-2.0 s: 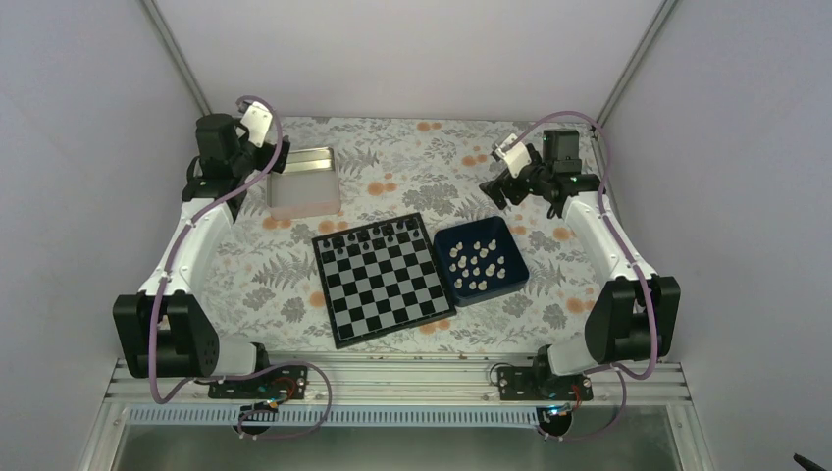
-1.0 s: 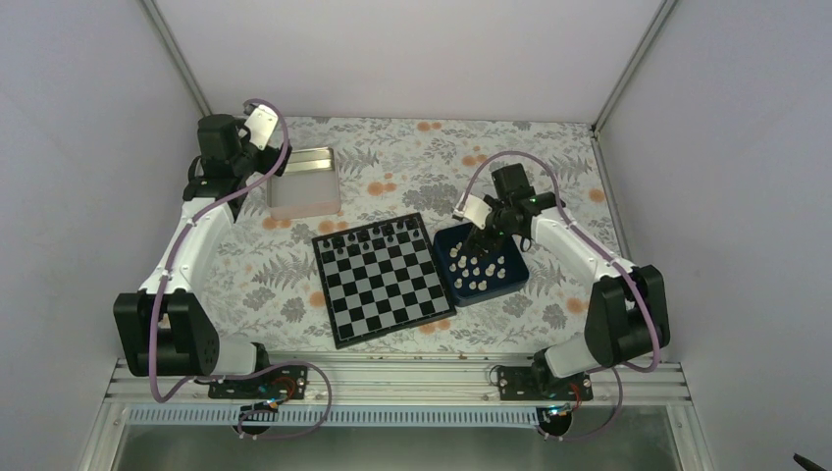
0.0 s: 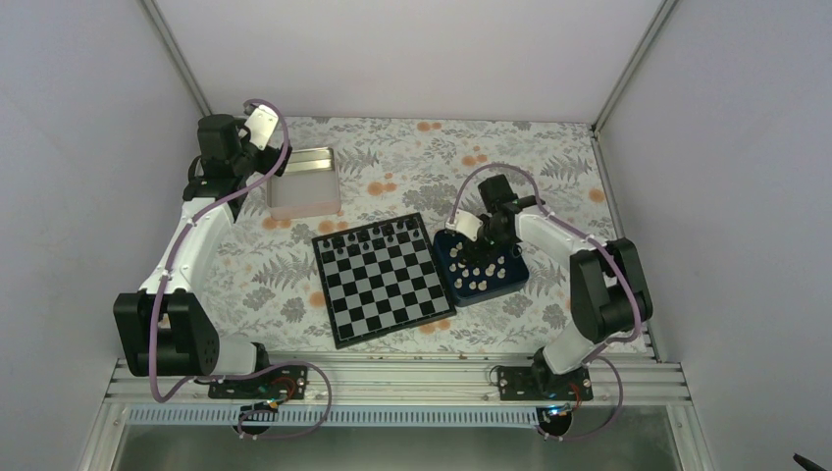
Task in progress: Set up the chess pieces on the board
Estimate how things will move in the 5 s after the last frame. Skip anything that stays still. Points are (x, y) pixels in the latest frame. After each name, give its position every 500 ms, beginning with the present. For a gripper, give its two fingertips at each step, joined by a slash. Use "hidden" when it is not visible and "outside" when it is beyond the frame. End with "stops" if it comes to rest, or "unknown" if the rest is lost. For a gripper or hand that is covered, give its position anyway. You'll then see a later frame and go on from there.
robot's right gripper: (461, 262)/(470, 240) (461, 263)/(469, 244) (462, 258)/(466, 249) (456, 242)/(460, 232) (461, 265)/(465, 253) (458, 266)/(463, 254) (461, 261)/(463, 257) (416, 248)/(417, 243) (356, 292)/(355, 288) (341, 312)/(340, 308) (339, 324)/(337, 320)

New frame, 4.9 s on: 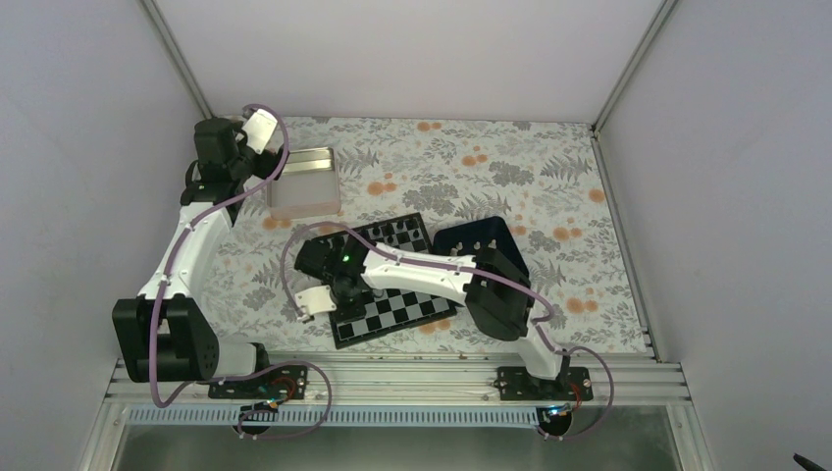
robot's right gripper: (338, 317)/(337, 312) (351, 330)/(350, 326) (374, 307)/(373, 303) (381, 310)/(381, 306) (387, 313)/(386, 308) (393, 314)/(393, 310) (396, 312)/(396, 308) (386, 314)/(385, 310) (385, 317)/(384, 313) (385, 324)/(383, 306) (419, 239)/(426, 214)

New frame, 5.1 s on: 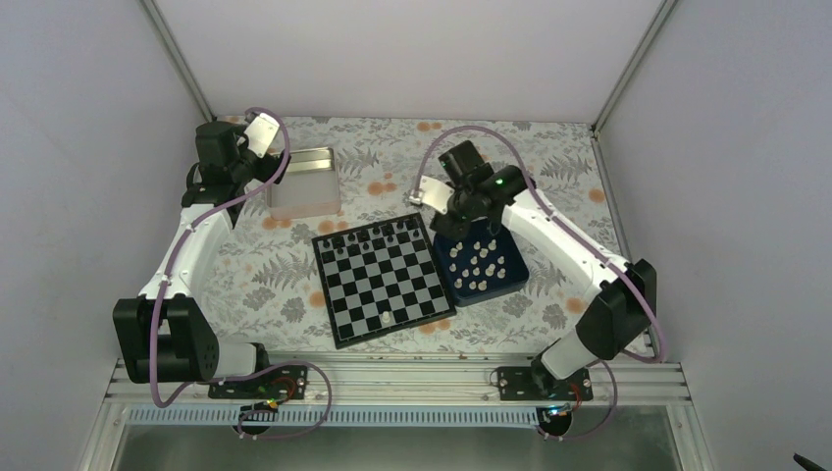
robot's right gripper: (435, 229)/(444, 206) (477, 231)/(488, 215) (457, 249)/(465, 234) (451, 254)/(457, 243) (451, 251)/(454, 243) (452, 252)/(454, 247) (445, 247)/(446, 243) (422, 296)/(423, 292) (423, 305)/(423, 301) (424, 308)/(424, 303) (425, 313)/(426, 296)

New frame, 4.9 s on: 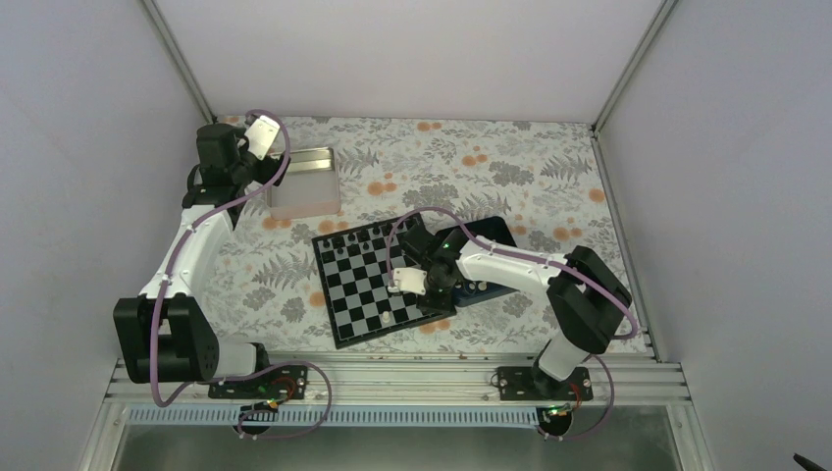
robot's right gripper: (425, 313)/(426, 297) (446, 267)/(452, 249) (486, 252)/(493, 238) (484, 255)/(490, 244) (484, 254)/(488, 247) (483, 237)/(484, 234) (452, 241)/(453, 239) (389, 278)/(389, 276) (354, 315)/(353, 313) (353, 326)/(352, 324) (356, 326)/(355, 324)

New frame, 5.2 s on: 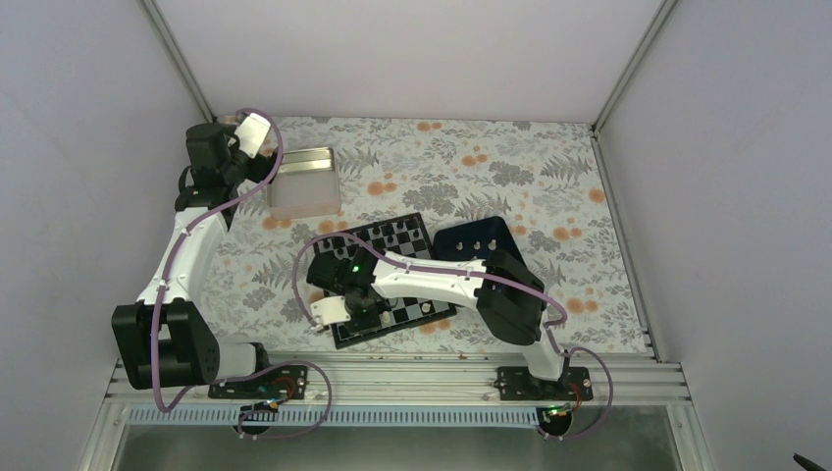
robot's right gripper: (355, 326)/(355, 323) (359, 329)/(355, 314) (423, 230)/(428, 214) (488, 249)/(495, 237) (491, 266)/(499, 253) (488, 269)/(495, 257) (489, 269)/(494, 260) (491, 268)/(493, 265) (453, 249)/(454, 245) (399, 304)/(398, 299) (398, 315)/(398, 311)

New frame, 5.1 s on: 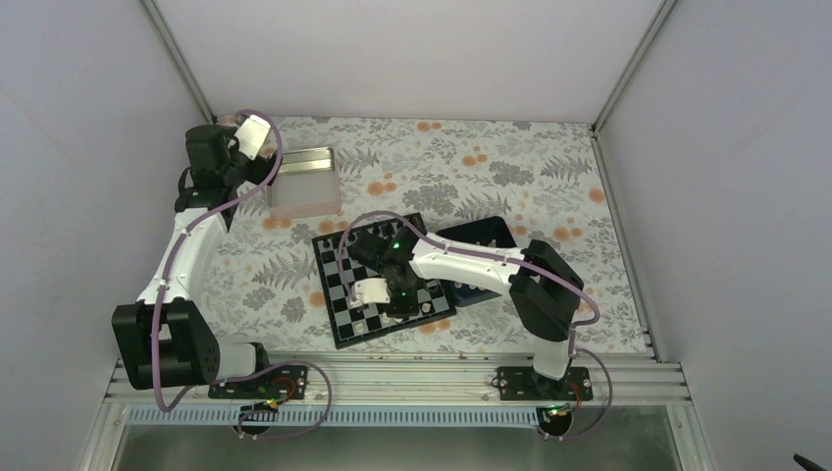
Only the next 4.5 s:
robot's right gripper: (397, 315)/(397, 311) (397, 314)/(397, 309) (398, 312)/(397, 308) (400, 316)/(399, 303) (409, 298)/(410, 280) (476, 236)/(486, 219) (488, 238)/(497, 222) (491, 241)/(499, 228) (495, 246)/(498, 240) (484, 241)/(485, 238)

